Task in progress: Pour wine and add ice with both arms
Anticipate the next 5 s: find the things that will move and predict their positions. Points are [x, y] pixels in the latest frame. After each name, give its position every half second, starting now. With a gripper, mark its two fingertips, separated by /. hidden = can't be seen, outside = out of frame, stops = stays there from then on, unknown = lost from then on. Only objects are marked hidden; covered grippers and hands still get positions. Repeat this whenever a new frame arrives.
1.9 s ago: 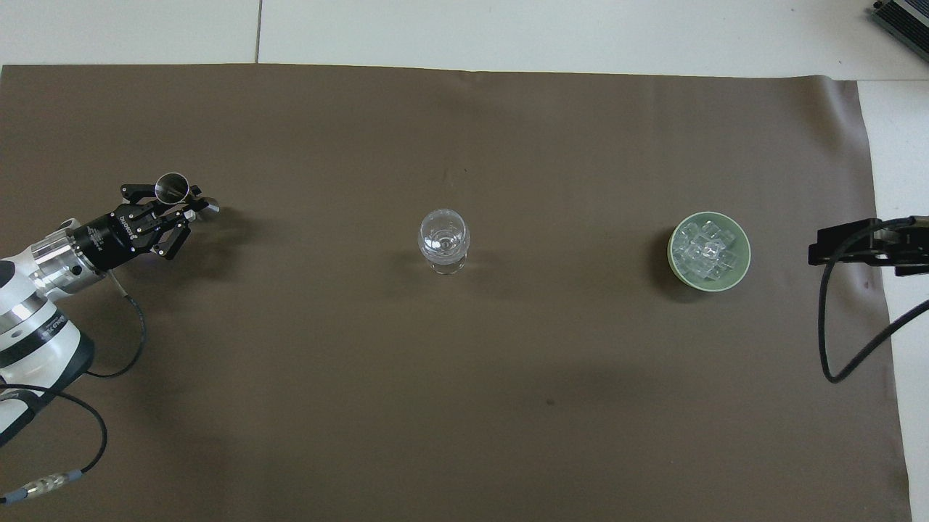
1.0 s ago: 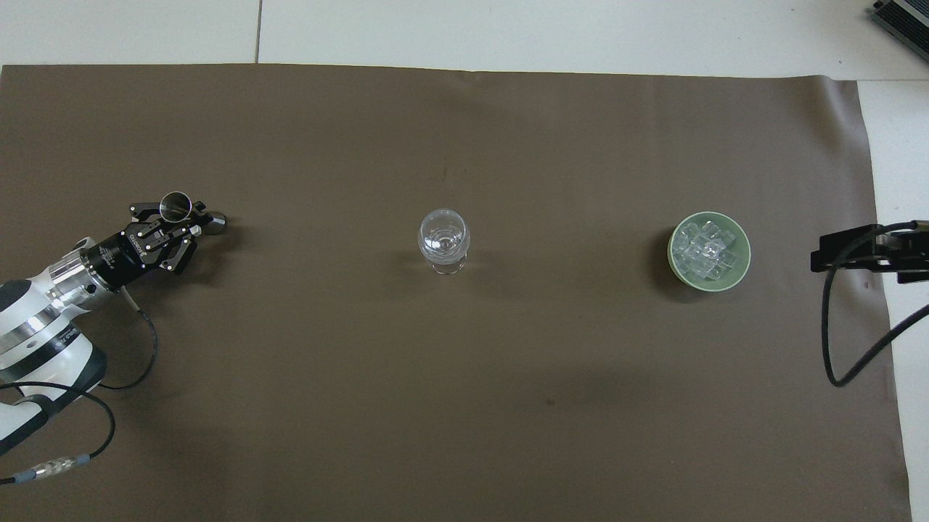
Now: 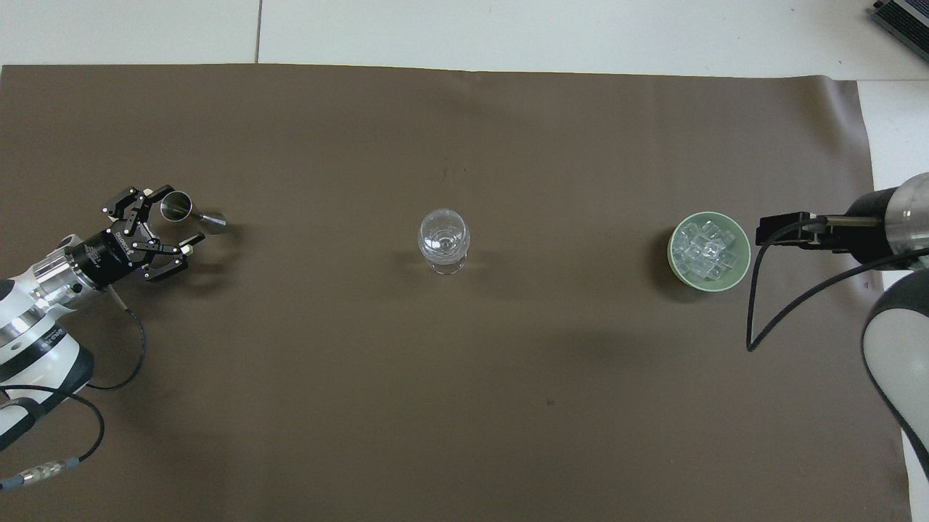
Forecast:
clear ice cube: [711, 251] [711, 251] [711, 251] [711, 251] [711, 251] [711, 251] [711, 251] [711, 251] [711, 251] [723, 240] [722, 222]
robot's left gripper: [171, 189]/[200, 232] [138, 193]/[165, 241] [118, 189]/[141, 244] [107, 189]/[117, 253] [118, 202]/[103, 267] [107, 227]/[59, 265] [46, 214]/outside [6, 216]/outside outside [5, 251]/outside [25, 257]/outside
robot's right gripper: [833, 245]/[762, 237] [784, 239]/[722, 239] [753, 243]/[697, 250] [736, 249]/[684, 255] [731, 250]/[681, 256] [723, 250]/[685, 254] [721, 250]/[689, 254] [717, 251]/[696, 253] [712, 251]/[700, 252] [726, 236]/[713, 236] [734, 218]/[720, 217]

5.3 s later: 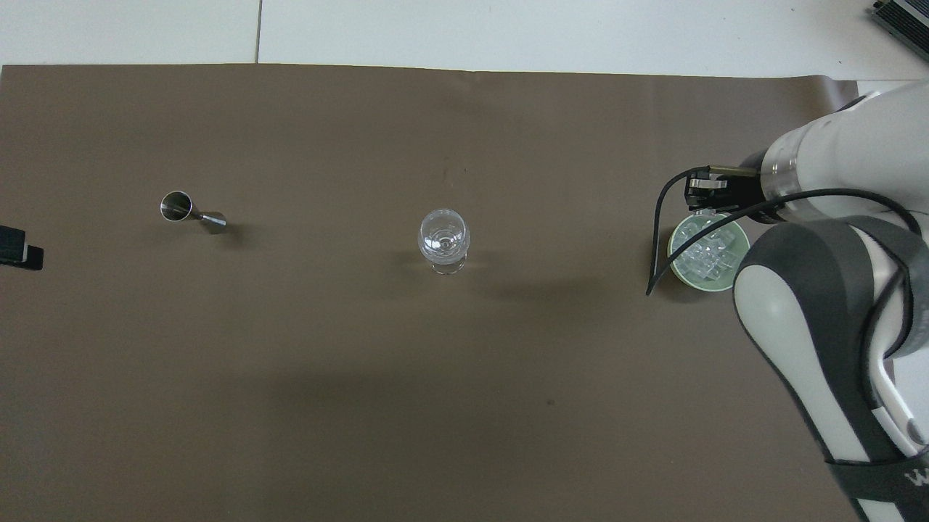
clear ice cube: [703, 215] [594, 220] [544, 216] hidden hidden hidden hidden hidden [444, 239] stops
robot's right gripper: [714, 209]/[698, 206] [598, 214]/[583, 209] [507, 214]/[493, 208] [468, 207]/[454, 201] [445, 208]/[431, 203] [443, 220]/[429, 215] [443, 220]/[429, 215] [450, 222]/[423, 212] [469, 205]/[420, 185] [586, 167]/[520, 146] [705, 171]/[635, 149]

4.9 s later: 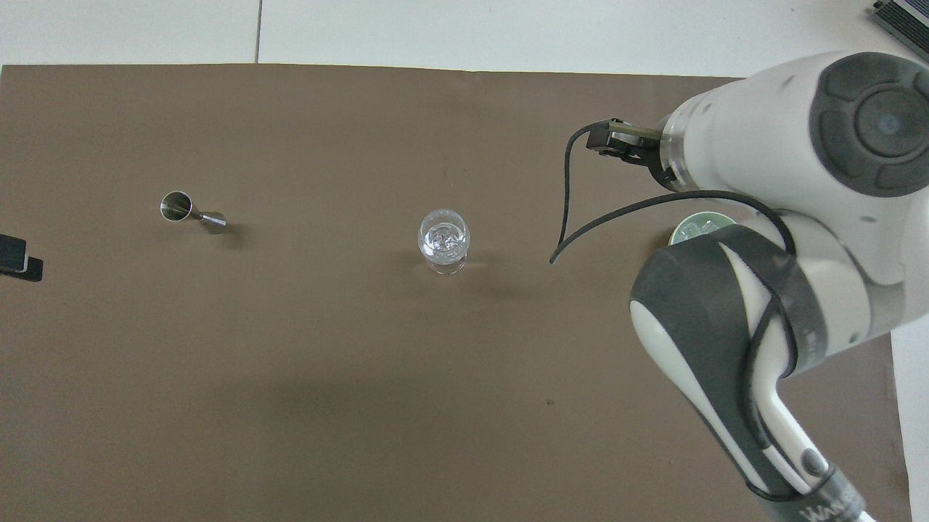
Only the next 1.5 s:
robot's right gripper: [670, 169]/[600, 148] [787, 192]/[715, 170] [849, 217]/[777, 199] [878, 230]/[803, 213]

